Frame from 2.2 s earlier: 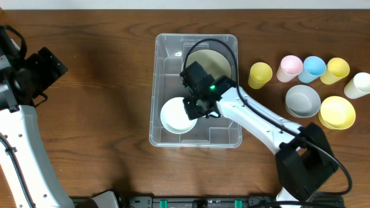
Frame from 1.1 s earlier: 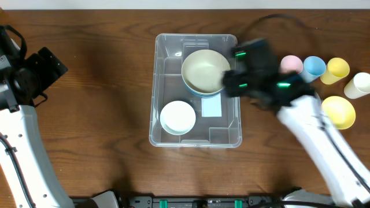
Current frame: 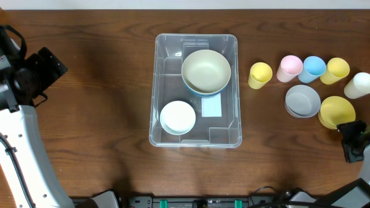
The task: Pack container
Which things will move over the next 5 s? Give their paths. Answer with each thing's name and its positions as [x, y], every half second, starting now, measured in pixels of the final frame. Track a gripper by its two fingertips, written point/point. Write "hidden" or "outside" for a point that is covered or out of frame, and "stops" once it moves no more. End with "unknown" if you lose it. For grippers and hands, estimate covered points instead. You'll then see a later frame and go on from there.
small yellow bowl: [337, 113] [336, 115] [337, 116] [328, 103] [248, 77] [188, 87] [177, 112] [178, 118] stops
robot's right gripper: [343, 130]/[349, 151] [338, 128]/[341, 144] [335, 134]/[335, 135] [339, 114]/[339, 114] [247, 71]/[247, 71] [200, 89]/[200, 89] [189, 111]/[189, 111] [185, 113]/[192, 109] [240, 73]/[254, 74] [312, 92]/[328, 106] [304, 111]/[315, 124]

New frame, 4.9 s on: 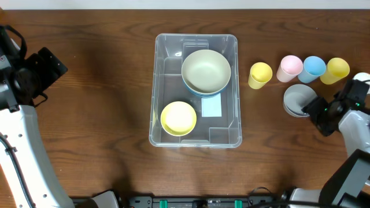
small grey bowl: [301, 101] [298, 103] [286, 97] [229, 85] [184, 106] [178, 118] stops
white cup: [358, 86] [358, 86] [358, 86] [358, 86] [358, 86] [358, 86] hidden hidden hidden [358, 87] [357, 93]
robot's right gripper: [305, 110]/[317, 124] [303, 117]/[307, 121] [300, 108]/[300, 108] [229, 76]/[229, 76] [191, 112]/[191, 112] [184, 113]/[197, 108] [276, 58]/[296, 66] [362, 77]/outside [365, 85]/outside [361, 94]/[367, 104] outside

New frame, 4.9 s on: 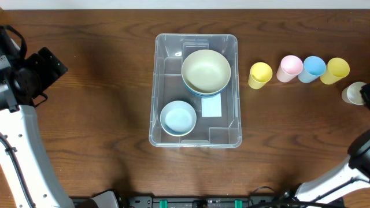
white cup: [356, 94] [358, 90] [358, 90] [359, 90] [359, 90] [298, 69] [229, 79] [212, 100] [205, 107] stops
robot's right gripper: [369, 102]/[369, 103] [364, 60]/[368, 65] outside [363, 95]/[367, 102] [366, 108]/[366, 108] [314, 52]/[314, 52] [223, 85]/[223, 85] [222, 100]/[222, 100] [214, 108]/[214, 108] [211, 107]/[218, 105] [276, 60]/[297, 65]

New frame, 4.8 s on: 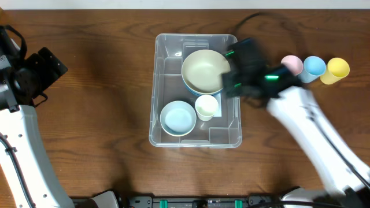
yellow cup: [335, 71] [335, 71] [335, 73] [334, 75] [347, 61] [282, 62] [221, 82] [206, 101] [207, 104] stops
robot's right gripper: [224, 83]/[240, 81] [343, 59]/[359, 74] [335, 70]/[344, 84] [338, 81]/[340, 84] [362, 79]/[362, 79] [275, 56]/[275, 56] [213, 94]/[213, 94] [219, 100]/[219, 100] [226, 79]/[246, 79] [331, 56]/[348, 69] [314, 72]/[322, 81]

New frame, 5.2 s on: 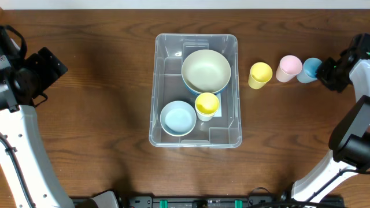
blue cup: [310, 70] [270, 76] [229, 82] [205, 90] [206, 100] [206, 105] stops
pink cup: [288, 69] [288, 69] [288, 69] [288, 69] [288, 69] hidden [289, 68] [289, 67] [309, 44] [227, 78] [210, 93]
robot's right gripper: [317, 78]/[323, 83] [347, 64]/[347, 64] [254, 59]/[254, 59] [212, 89]/[212, 89] [212, 94]/[224, 91] [286, 52]/[307, 59] [302, 57]/[316, 67] [298, 72]/[299, 72] [316, 45]/[316, 45] [227, 77]/[227, 77] [219, 89]/[220, 89]

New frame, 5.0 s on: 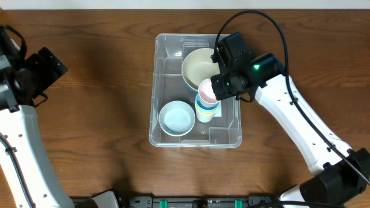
pink cup: [210, 93] [207, 103] stops
yellow cup: hidden hidden [260, 75] [260, 75] [254, 74] [239, 80] [224, 87] [213, 93] [209, 99] stops
robot's right gripper: [219, 89]/[220, 89] [217, 81]/[242, 77] [284, 51]/[306, 60] [265, 70]/[276, 75] [269, 76]/[269, 76] [271, 67]/[271, 67] [227, 76]/[227, 76] [223, 93]/[223, 93] [204, 87]/[228, 80] [198, 73]/[227, 61] [243, 62]/[281, 47]

